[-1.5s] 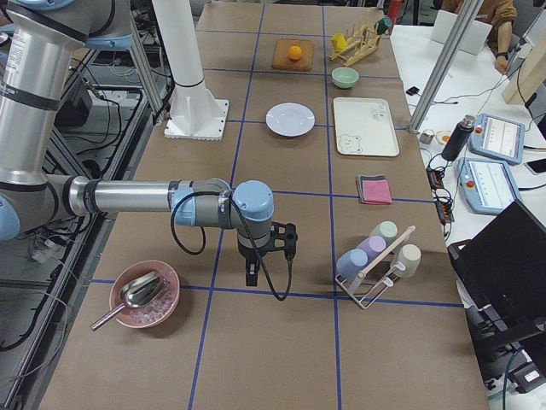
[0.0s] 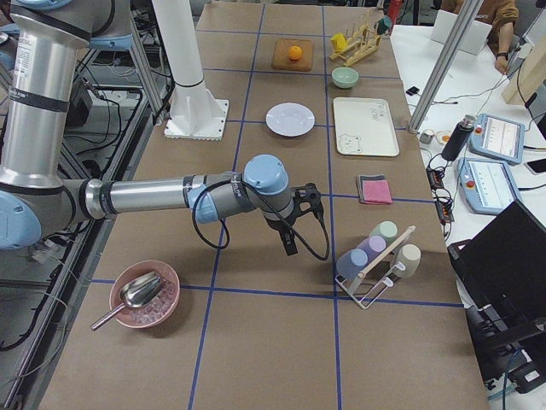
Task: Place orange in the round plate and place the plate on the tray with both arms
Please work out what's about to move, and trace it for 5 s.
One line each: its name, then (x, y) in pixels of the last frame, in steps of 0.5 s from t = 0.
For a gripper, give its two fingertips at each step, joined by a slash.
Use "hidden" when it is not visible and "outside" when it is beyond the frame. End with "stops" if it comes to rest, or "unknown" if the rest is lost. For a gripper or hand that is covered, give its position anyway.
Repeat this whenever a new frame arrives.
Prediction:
orange: (295, 53) (295, 53) (295, 53) (296, 53) (299, 57) (303, 62) (305, 69) (298, 92) (293, 111) (293, 114) (293, 116)
robot's left gripper: outside (311, 15)/(307, 19) (303, 39)/(299, 46) (298, 48)/(293, 55) (297, 52)/(293, 59) (301, 55)/(297, 61) (306, 69)/(304, 76) (298, 97)/(298, 106) (292, 111)/(292, 120) (298, 104)/(297, 115) (320, 61)/(316, 71)
robot's right gripper: (285, 221)/(292, 249) (293, 211)/(298, 238) (294, 210)/(298, 236) (293, 210)/(297, 237) (293, 211)/(297, 237) (297, 206)/(300, 232) (308, 189)/(310, 215) (311, 181)/(313, 206) (312, 177)/(313, 202) (320, 156)/(319, 180) (315, 123)/(308, 145)

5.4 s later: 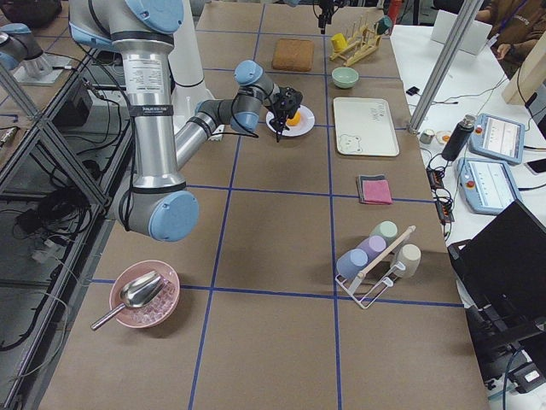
orange: (293, 118) (293, 118) (293, 118) (293, 118) (294, 117) (302, 113) (309, 109) (331, 107) (358, 108) (360, 113) (361, 119)
round white plate: (290, 120) (290, 120) (290, 120) (290, 120) (291, 119) (298, 116) (304, 112) (325, 110) (352, 110) (357, 114) (361, 119)
robot's left gripper: (329, 27)/(323, 36) outside/(318, 8) outside/(317, 4) stops
robot's right gripper: (298, 109)/(289, 129) (275, 105)/(265, 124) (266, 112)/(255, 128) (276, 121)/(264, 134) (284, 125)/(274, 136) (284, 128)/(281, 132) (290, 118)/(289, 119) (311, 113)/(310, 114) (342, 112)/(342, 112) (354, 115)/(352, 117) (342, 111)/(332, 126)

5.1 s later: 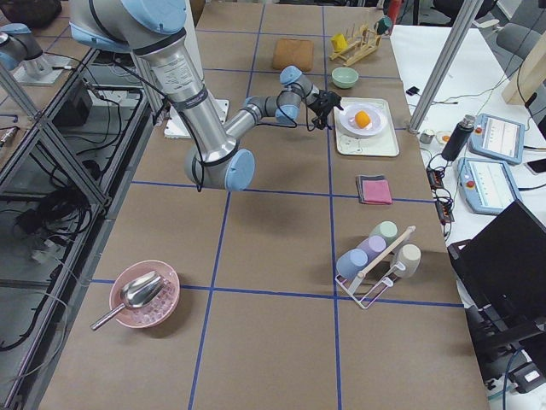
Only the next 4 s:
robot's left gripper: outside/(316, 4) outside/(315, 5) outside/(311, 4) outside outside stops
robot's right gripper: (342, 112)/(332, 129) (350, 130)/(345, 148) (350, 175)/(352, 196) (320, 233)/(327, 260) (290, 259)/(293, 291) (286, 264)/(288, 296) stops

